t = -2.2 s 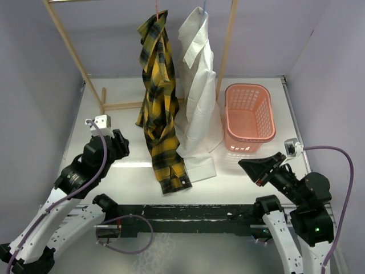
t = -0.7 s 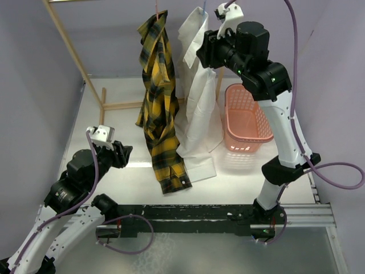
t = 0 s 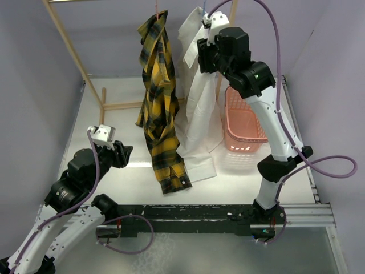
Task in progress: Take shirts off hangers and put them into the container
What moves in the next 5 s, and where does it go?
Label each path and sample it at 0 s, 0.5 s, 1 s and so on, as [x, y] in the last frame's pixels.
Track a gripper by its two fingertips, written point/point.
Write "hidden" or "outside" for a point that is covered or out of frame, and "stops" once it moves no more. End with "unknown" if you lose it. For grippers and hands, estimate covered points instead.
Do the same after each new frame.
white shirt: [198, 103] [197, 100] [203, 93] [213, 98] [220, 127] [224, 150] [224, 156] [224, 157] [224, 159] [226, 151] [229, 141]
blue wire hanger: [201, 35] [197, 37] [207, 34] [219, 51] [226, 90] [225, 119] [221, 123] [220, 123] [217, 124] [226, 112] [241, 98]
robot's left gripper: [123, 143]/[132, 146] [123, 144]/[132, 146] [123, 144]/[135, 148] [121, 140]/[137, 147] [144, 103]/[160, 118] [172, 85]/[185, 102] [185, 87]/[194, 102] [191, 99]/[196, 113] [190, 107]/[190, 108] [201, 95]/[201, 95] [206, 86]/[206, 86]
robot's right gripper: [200, 58]/[209, 55] [209, 60]/[209, 60] [220, 49]/[220, 49] [237, 77]/[237, 77] [240, 138]/[240, 138] [250, 155]/[250, 155] [245, 157]/[245, 157] [243, 157]/[243, 157] [241, 158]/[246, 153] [259, 137]/[272, 132] [252, 121]/[266, 119]

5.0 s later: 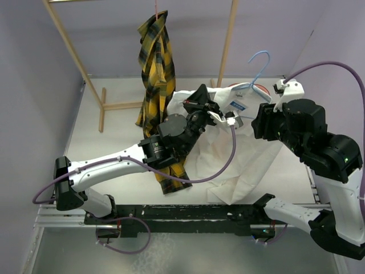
white shirt: [229, 140] [223, 135] [223, 140] [219, 145] [201, 140] [202, 140] [202, 140] [203, 140] [205, 142] [199, 151] [196, 162]
blue wire hanger: [242, 97] [234, 95] [225, 108] [210, 115] [190, 102] [190, 103] [189, 103] [188, 104] [188, 107] [186, 120] [199, 147]
robot's left gripper: [205, 86]/[205, 86] [193, 85]/[193, 85] [180, 94]/[180, 95] [154, 102]/[154, 102] [153, 98]/[153, 99] [151, 98]/[151, 98] [147, 99]/[147, 99] [148, 100]/[149, 101] [148, 103]/[148, 103] [144, 114]/[144, 114] [162, 130]/[162, 130]
robot's right gripper: [253, 121]/[267, 119] [263, 118]/[263, 118] [278, 115]/[278, 115] [301, 114]/[301, 114] [263, 133]/[278, 129] [237, 136]/[251, 131] [237, 136]/[247, 132] [234, 134]/[243, 130] [250, 131]/[250, 131] [277, 136]/[285, 135] [257, 151]/[264, 145]

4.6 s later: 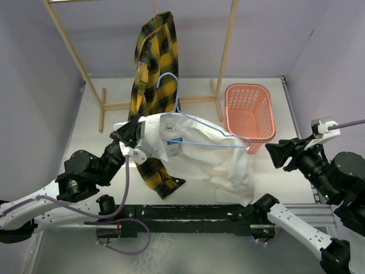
white shirt: [197, 154] [195, 165] [195, 168] stops
blue wire hanger: [185, 124] [204, 155] [209, 163] [210, 164] [221, 158] [235, 149] [249, 141] [224, 84] [216, 42] [218, 34] [220, 27]
robot's left gripper: [143, 115]/[143, 116] [166, 135]/[166, 135] [170, 141]/[170, 141] [171, 141]/[171, 141] [171, 141]/[171, 141] [172, 135]/[179, 148] [166, 133]/[173, 143] [164, 132]/[171, 142] [167, 134]/[174, 143] [169, 135]/[175, 144] [170, 136]/[176, 145]
robot's right gripper: [266, 141]/[277, 138] [253, 155]/[259, 148] [228, 164]/[232, 158] [225, 168]/[228, 163] [221, 168]/[222, 166] [238, 162]/[238, 162] [259, 151]/[259, 151] [231, 89]/[231, 89] [219, 49]/[219, 49] [229, 30]/[229, 30] [224, 32]/[224, 32]

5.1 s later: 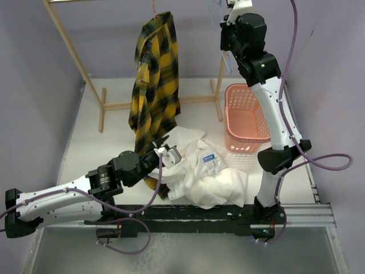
robot's left gripper: [170, 136]/[176, 145] [170, 136]/[176, 145] [169, 135]/[176, 146] [117, 101]/[138, 112] [109, 90]/[130, 97] [121, 24]/[146, 33] [98, 67]/[113, 66] [136, 95]/[145, 96] [153, 101]/[160, 103] [156, 104]/[164, 106] [144, 99]/[152, 102]
robot's right gripper: [224, 31]/[224, 31] [218, 38]/[228, 36] [240, 67]/[259, 66] [222, 129]/[230, 125] [193, 115]/[200, 110] [191, 93]/[200, 88] [188, 88]/[198, 83] [165, 70]/[176, 65] [160, 72]/[173, 67] [167, 71]/[168, 71] [177, 64]/[177, 64]

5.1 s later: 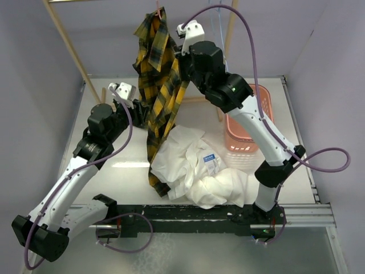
white shirt: [197, 170] [200, 170] [203, 172] [205, 174] stops
yellow plaid shirt: [160, 95] [166, 91] [174, 107] [183, 127] [186, 136] [187, 141] [187, 146] [186, 142] [180, 127] [175, 117] [173, 116]
pink hanger: [158, 35] [165, 32] [171, 56] [175, 86] [176, 100] [176, 110] [176, 118] [176, 113] [173, 89] [169, 73] [166, 72]
robot's left gripper: [142, 103]/[150, 106] [141, 105]/[149, 109] [134, 100]/[148, 107] [135, 77]/[149, 87] [139, 79]/[153, 93] [143, 93]/[154, 107] [147, 94]/[158, 108] [157, 103]/[157, 103] [147, 94]/[147, 94] [131, 72]/[131, 72] [129, 76]/[129, 76]
robot's right gripper: [181, 61]/[181, 61] [190, 55]/[190, 55] [224, 88]/[224, 88] [228, 116]/[228, 116] [221, 131]/[221, 131] [228, 140]/[228, 140] [229, 149]/[229, 149] [228, 148]/[228, 148] [248, 132]/[261, 122] [200, 99]/[214, 92] [181, 99]/[196, 91]

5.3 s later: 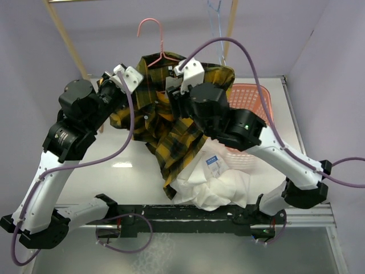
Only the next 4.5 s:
yellow plaid shirt: [171, 116] [167, 118] [182, 125] [182, 114] [180, 111] [175, 117] [173, 121] [172, 133] [168, 124] [168, 125]
pink hanger: [164, 71] [164, 72] [168, 105] [172, 76] [171, 62] [166, 71] [167, 76] [173, 95] [164, 82] [161, 85]
robot's left gripper: [129, 77]/[129, 77] [128, 84]/[128, 84] [129, 107]/[129, 107] [130, 87]/[130, 87] [124, 54]/[124, 54] [112, 69]/[112, 69] [125, 78]/[125, 78] [138, 100]/[138, 100] [127, 93]/[127, 94] [125, 97]/[125, 98]
robot's right gripper: [172, 96]/[187, 89] [210, 86]/[210, 86] [246, 77]/[246, 77] [264, 78]/[264, 78] [267, 65]/[267, 65] [256, 53]/[256, 53] [244, 86]/[244, 86] [209, 121]/[221, 113] [194, 136]/[216, 123] [194, 126]/[209, 120]

